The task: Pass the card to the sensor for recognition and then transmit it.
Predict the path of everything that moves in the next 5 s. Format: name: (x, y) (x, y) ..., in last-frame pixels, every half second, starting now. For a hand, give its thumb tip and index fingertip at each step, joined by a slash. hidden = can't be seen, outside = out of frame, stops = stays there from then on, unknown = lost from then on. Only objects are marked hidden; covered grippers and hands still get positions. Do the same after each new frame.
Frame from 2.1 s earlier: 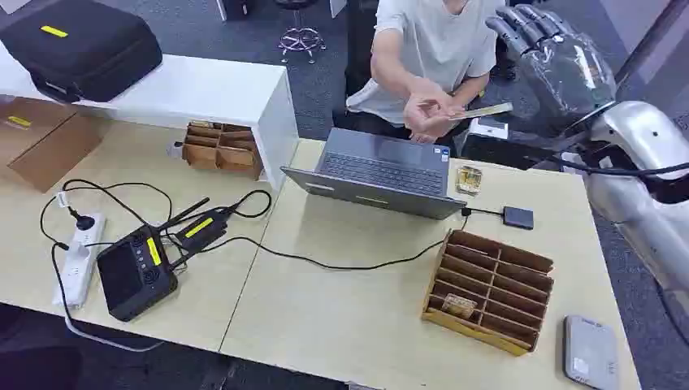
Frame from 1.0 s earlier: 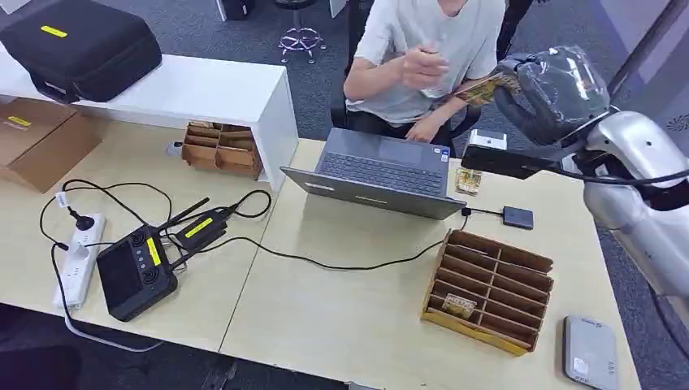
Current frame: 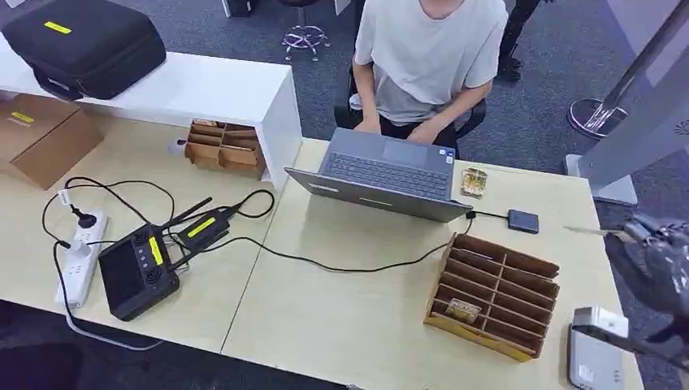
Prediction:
yellow printed card: (598, 231) (644, 291) (624, 323) (608, 332) (613, 349) (621, 351) (612, 328) (559, 220) (506, 111) (482, 90) (466, 92)
right robot hand: (608, 238)/(621, 226) (657, 302)/(675, 290) (627, 331)/(619, 319) (611, 344)/(605, 333) (625, 360)/(619, 347) (630, 368)/(625, 356) (620, 345)/(615, 333) (570, 233)/(566, 219) (520, 121)/(517, 106) (496, 100)/(491, 83) (478, 100)/(472, 84)
human hand on the left: (379, 135)/(372, 141) (379, 135)/(372, 141) (377, 135)/(370, 141) (377, 135)/(370, 141) (377, 135)/(370, 141) (377, 135)/(370, 141) (382, 132)/(378, 141) (409, 114)/(413, 133) (435, 96)/(449, 125) (446, 91)/(460, 113) (452, 88)/(464, 100)

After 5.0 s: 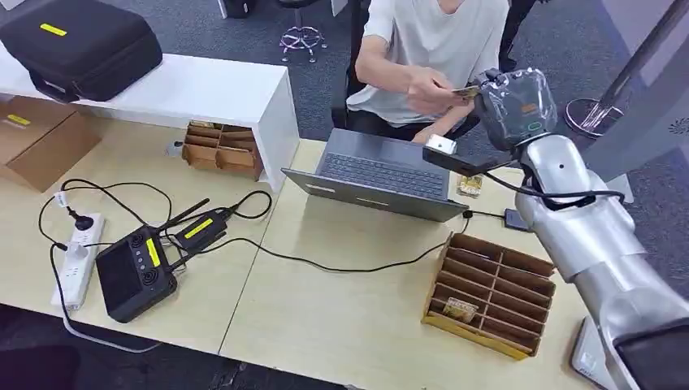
yellow printed card: (466, 92) (420, 113) (382, 130) (384, 130) (395, 127) (427, 135) (466, 172) (469, 181) stops
right robot hand: (478, 100)/(472, 84) (485, 115)/(481, 66) (497, 125)/(493, 51) (530, 118)/(522, 44) (599, 143)/(603, 73) (661, 222)/(683, 165) (638, 282)/(653, 220) (618, 294)/(612, 223) (583, 291)/(564, 221) (565, 295)/(542, 227) (552, 302)/(526, 235)
human hand on the left: (452, 88)/(464, 100) (416, 106)/(423, 118) (387, 121)/(392, 133) (390, 124)/(396, 138) (398, 122)/(405, 137) (420, 126)/(429, 141) (442, 155)/(460, 170) (400, 127)/(399, 138) (382, 133)/(377, 141) stops

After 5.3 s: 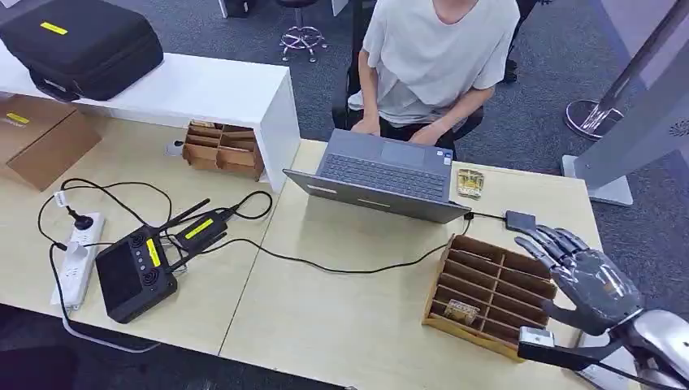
right robot hand: (544, 306)/(517, 239) (536, 315)/(509, 248) (534, 314)/(510, 248) (523, 308)/(506, 247) (529, 309)/(516, 247) (566, 305)/(563, 239) (552, 304)/(549, 239) (537, 303)/(535, 238) (530, 299)/(526, 233) (525, 295)/(518, 227) (520, 291)/(510, 221)

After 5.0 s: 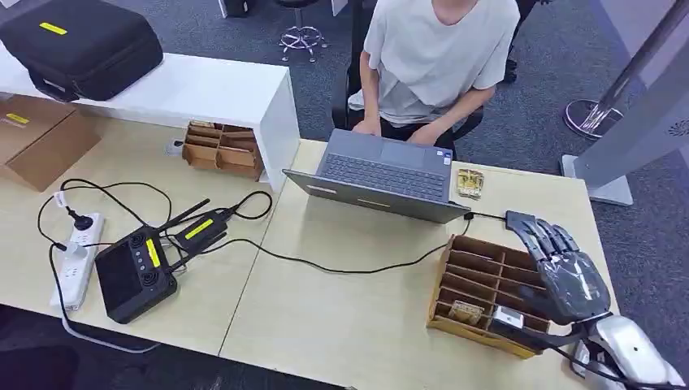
yellow printed card: hidden hidden hidden hidden hidden hidden hidden (530, 95) hidden hidden (464, 138)
wooden slotted organizer: (493, 295) (494, 288) (496, 280) (495, 286) stops
right robot hand: (520, 291)/(510, 221) (521, 281)/(516, 223) (524, 267)/(522, 243) (525, 262)/(523, 251) (521, 260)/(519, 248) (523, 230)/(521, 216) (532, 158)/(530, 143) (513, 103)/(509, 81) (478, 102)/(472, 61) (458, 113)/(450, 39) (460, 116)/(451, 41)
human hand on the left: (380, 135)/(375, 141) (380, 135)/(374, 141) (379, 135)/(374, 141) (379, 135)/(374, 141) (379, 135)/(374, 141) (402, 133)/(398, 144) (458, 128)/(459, 151) (509, 107)/(517, 143) (486, 97)/(492, 120) (469, 98)/(472, 111) (470, 127)/(472, 147)

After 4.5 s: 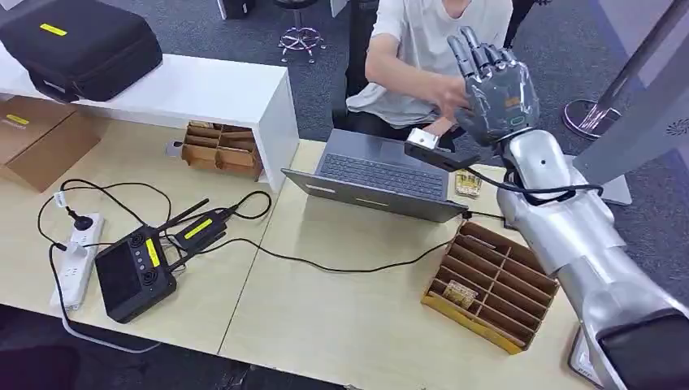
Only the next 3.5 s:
yellow printed card: hidden (464, 138) (468, 176) (468, 179) (468, 181) (468, 181) (468, 181) hidden
human hand on the left: (469, 98)/(472, 111) (470, 127)/(472, 147) (463, 169)/(474, 184) (459, 171)/(473, 198) (458, 173)/(470, 199) (460, 175)/(467, 190) (469, 191)/(490, 213) (470, 209)/(497, 229)

